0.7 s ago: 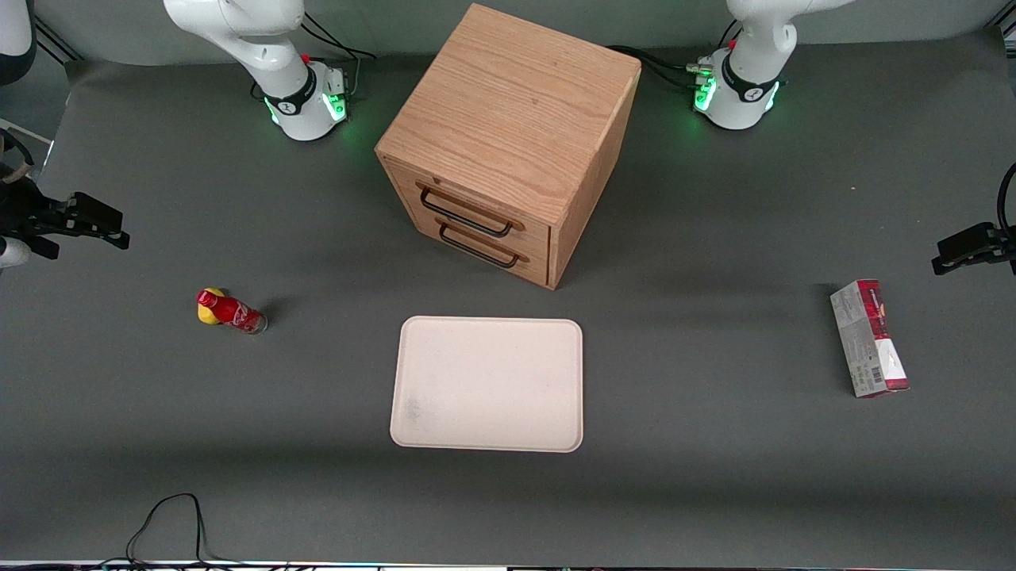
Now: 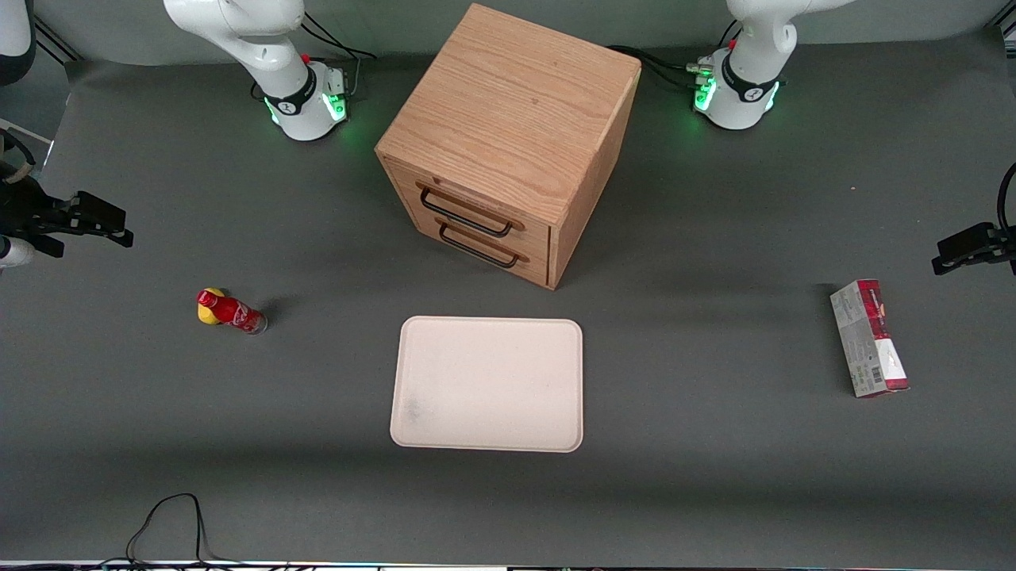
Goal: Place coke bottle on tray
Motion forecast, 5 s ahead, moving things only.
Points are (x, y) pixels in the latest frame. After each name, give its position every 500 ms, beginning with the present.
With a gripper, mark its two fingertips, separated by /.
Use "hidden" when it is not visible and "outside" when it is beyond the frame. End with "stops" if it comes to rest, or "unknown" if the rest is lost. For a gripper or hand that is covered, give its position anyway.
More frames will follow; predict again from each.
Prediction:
red coke bottle: (235, 312) (235, 312) (235, 312) (235, 312) (235, 312) (235, 312) (235, 312) (235, 312) (235, 312) (233, 312) (210, 303)
gripper: (66, 251)/(129, 242) (64, 251)/(127, 242) (43, 233)/(105, 226) (51, 207)/(110, 200) (94, 246)/(149, 238) (152, 275)/(201, 267) (180, 294)/(225, 287) (187, 299)/(231, 292) (190, 306)/(235, 297) (209, 305)/(224, 303) (185, 298)/(201, 295)

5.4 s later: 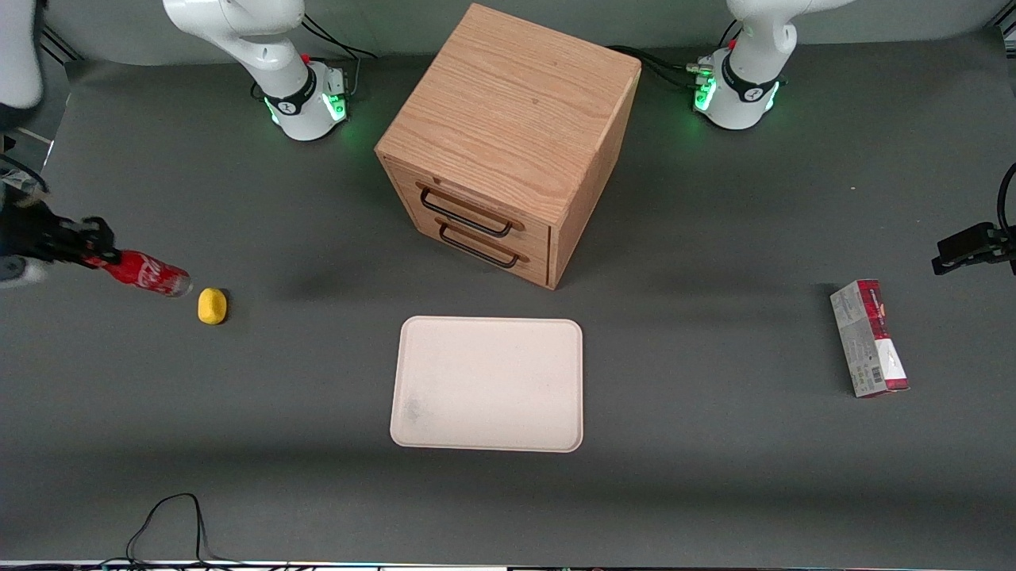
red coke bottle: (144, 273) (97, 237) (197, 299) (351, 323) (396, 345) (410, 374) (413, 390) stops
gripper: (97, 262)/(117, 258) (42, 222)/(65, 218) (157, 295)/(178, 287) (324, 315)/(344, 307) (369, 333)/(388, 325) (394, 377)/(411, 370) (396, 395)/(411, 388) (388, 401)/(421, 388) (344, 377)/(398, 357) (224, 302)/(292, 288) (131, 257)/(195, 253)

